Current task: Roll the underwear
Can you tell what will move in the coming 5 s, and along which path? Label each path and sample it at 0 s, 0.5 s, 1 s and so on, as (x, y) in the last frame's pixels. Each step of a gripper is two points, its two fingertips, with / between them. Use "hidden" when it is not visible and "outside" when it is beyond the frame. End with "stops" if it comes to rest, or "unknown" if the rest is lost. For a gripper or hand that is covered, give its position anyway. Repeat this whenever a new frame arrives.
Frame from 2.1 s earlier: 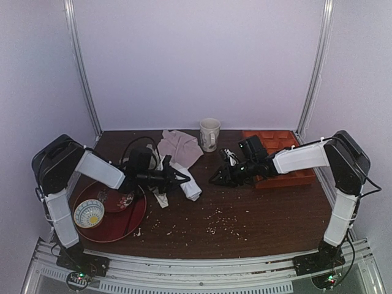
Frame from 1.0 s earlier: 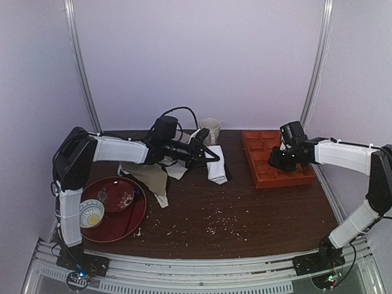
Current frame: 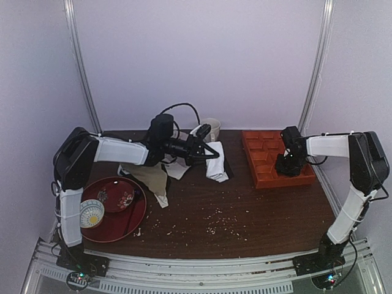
rolled white underwear: (218, 162) (216, 162) (211, 166) (211, 169) (217, 171) (227, 178) (224, 180) (223, 174) (217, 176) (208, 185) (202, 192)
orange compartment tray: (277, 158) (274, 159) (262, 171) (256, 176) (255, 177) (255, 177) (255, 177) (255, 177) (252, 178) (241, 184) (233, 188)
left gripper: (219, 156)/(216, 160) (217, 156)/(214, 160) (213, 160)/(210, 164) (214, 163)/(210, 166) (220, 167)/(216, 169) (232, 174)/(227, 176) (228, 177)/(224, 178) (227, 170)/(222, 172) (221, 173)/(217, 175) (213, 182)/(208, 184) (208, 190)/(203, 191)
right gripper: (280, 175)/(276, 170) (277, 179)/(273, 176) (253, 192)/(251, 189) (250, 190)/(247, 186) (258, 180)/(254, 175) (271, 183)/(268, 178) (268, 182)/(265, 179) (264, 185)/(260, 181) (260, 187)/(257, 184) (250, 194)/(247, 191) (243, 199)/(240, 196)

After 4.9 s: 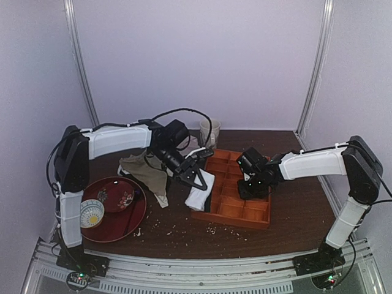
rolled white underwear: (201, 190) (206, 194) (207, 195) (207, 197) (207, 199) stops
left gripper: (206, 189)/(202, 190) (211, 192)/(206, 193) (212, 194)/(207, 195) (212, 196)/(207, 198) (212, 200)/(207, 200) (211, 201)/(206, 201) stops

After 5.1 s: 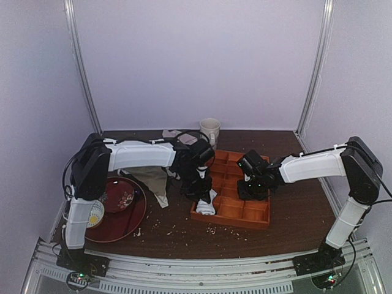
left gripper: (209, 203)/(204, 203) (209, 203)/(204, 203) (207, 202)/(201, 203) (206, 201)/(200, 202) (204, 201)/(199, 201) (205, 202)/(199, 202) (206, 202)/(200, 202) (208, 202)/(195, 202) (208, 198)/(195, 199) (203, 202)/(197, 202) (202, 205)/(198, 205)

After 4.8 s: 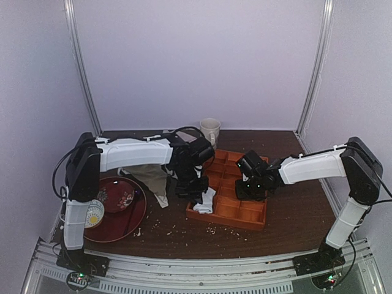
left gripper: (202, 204)/(197, 203) (203, 206)/(198, 206) (203, 206)/(198, 206) (205, 195)/(200, 195) (206, 198)/(201, 198) (206, 203)/(201, 203) (208, 199)/(197, 199) (208, 208)/(200, 207) (208, 211)/(201, 211) (211, 193)/(205, 193) (204, 183)/(202, 180)
right gripper: (241, 200)/(238, 197) (241, 200)/(238, 197) (241, 200)/(238, 197) (241, 200)/(238, 197) (241, 200)/(238, 197) (241, 200)/(238, 197) (244, 198)/(241, 194) (244, 194)/(242, 190) (247, 192)/(244, 187) (248, 189)/(244, 183) (249, 187)/(244, 180)

